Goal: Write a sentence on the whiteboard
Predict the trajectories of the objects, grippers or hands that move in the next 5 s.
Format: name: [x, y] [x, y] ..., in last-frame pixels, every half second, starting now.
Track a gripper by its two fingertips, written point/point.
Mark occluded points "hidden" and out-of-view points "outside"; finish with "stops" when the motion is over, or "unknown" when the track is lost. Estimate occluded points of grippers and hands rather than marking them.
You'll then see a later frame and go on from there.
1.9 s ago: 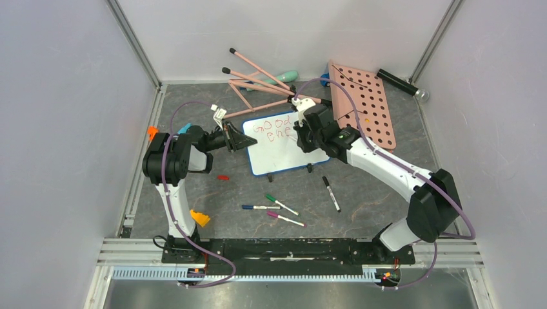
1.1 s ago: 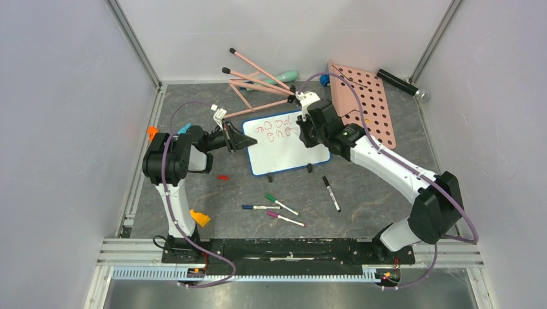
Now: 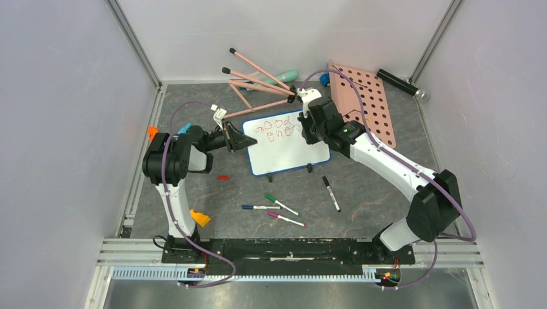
white marker with red tip: [303, 132] [305, 138] [305, 137] [304, 134] [306, 132] [311, 129] [312, 131] [314, 133] [314, 134] [311, 133] [309, 132]
robot's right gripper: [305, 132]/[307, 132] [308, 139]/[309, 138] [307, 138]/[308, 137] [307, 134]/[308, 134] [309, 132]/[310, 131] [315, 130]/[316, 130] [319, 136]/[320, 135] [318, 138]/[319, 137] [315, 135]/[316, 134] [313, 132]/[314, 132] [311, 132]/[312, 131]

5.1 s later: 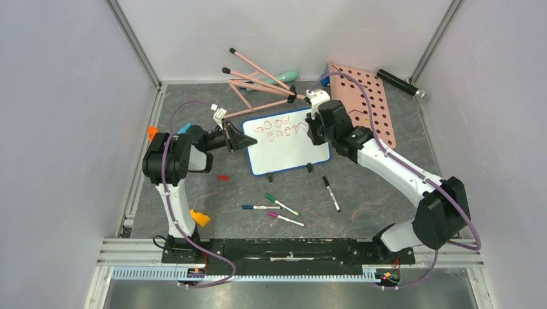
white marker with red tip: [309, 131] [310, 134] [311, 131] [313, 135] [313, 140] [309, 136] [309, 131] [310, 130] [313, 129] [318, 127] [320, 128]
robot's right gripper: [311, 132]/[312, 132] [313, 135]/[314, 134] [315, 131]/[315, 130] [315, 132]/[316, 131] [315, 144]/[316, 143] [311, 136]/[312, 136] [311, 130]/[312, 129] [312, 130]/[313, 130] [314, 129]/[315, 128] [321, 126]/[322, 125] [322, 128]/[323, 128]

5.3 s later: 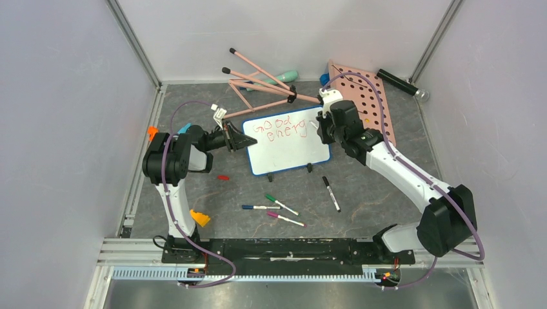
white marker with red tip: [319, 130] [319, 131] [321, 134] [322, 135] [323, 136] [323, 138] [321, 141] [319, 135] [316, 137] [319, 148] [316, 162]
robot's right gripper: [321, 130]/[322, 130] [321, 131]/[322, 131] [324, 135]/[324, 134] [325, 132]/[326, 132] [325, 129]/[326, 129] [326, 140]/[327, 140] [322, 143]/[323, 143] [321, 136]/[322, 136] [316, 139]/[317, 138] [322, 150]/[322, 150] [318, 164]/[319, 164]

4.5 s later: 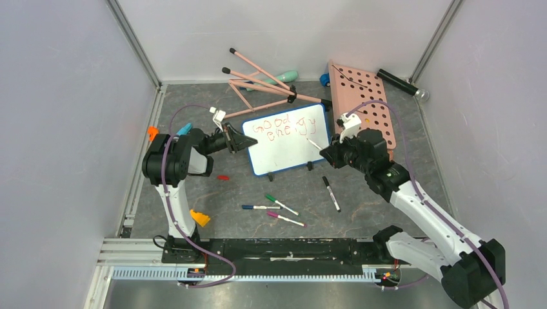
white marker with red tip: [320, 149] [315, 164] [308, 166] [303, 164] [293, 161] [289, 158] [288, 155] [288, 153] [286, 152] [286, 159] [287, 158]
robot's right gripper: [322, 151]/[322, 151] [317, 166]/[317, 165] [310, 168]/[311, 167] [305, 168]/[306, 168] [293, 164]/[294, 163] [290, 158]/[291, 157] [290, 155]/[291, 154] [291, 151]/[292, 150] [290, 152]/[291, 151] [290, 161]/[291, 161] [290, 160]/[291, 159]

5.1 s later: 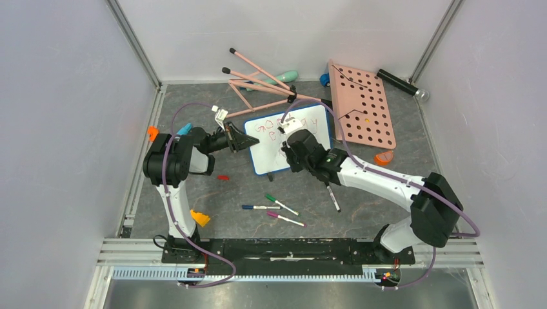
white marker with red tip: [287, 158] [285, 156] [285, 155] [288, 153] [292, 149] [292, 149] [292, 150] [295, 158] [298, 155] [297, 152] [299, 158]
robot's right gripper: [290, 159]/[291, 158] [288, 156]/[289, 156] [289, 155]/[290, 155] [293, 154]/[294, 153] [298, 145]/[299, 144] [296, 148]/[297, 147] [295, 149]/[296, 149] [298, 160]/[298, 160] [301, 155]/[302, 155] [300, 153]/[301, 152] [303, 159]/[304, 159]

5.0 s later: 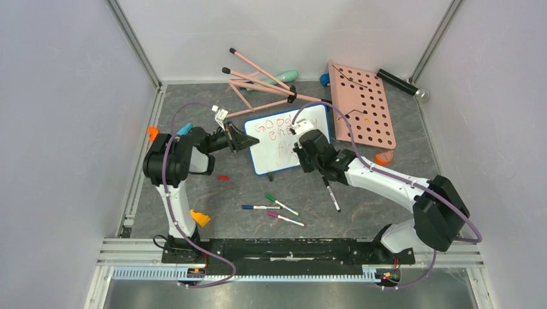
white marker with red tip: [299, 158] [298, 153] [300, 150] [303, 150] [305, 154] [309, 152] [311, 154] [311, 149] [313, 147] stops
robot's right gripper: [303, 159]/[304, 159] [303, 152]/[304, 151] [300, 153]/[301, 152] [305, 149]/[306, 149] [310, 159]/[311, 159] [312, 154]/[313, 154] [314, 156]/[315, 155] [315, 150]/[316, 150] [315, 148]/[316, 147] [319, 145]/[320, 144] [320, 147]/[321, 147]

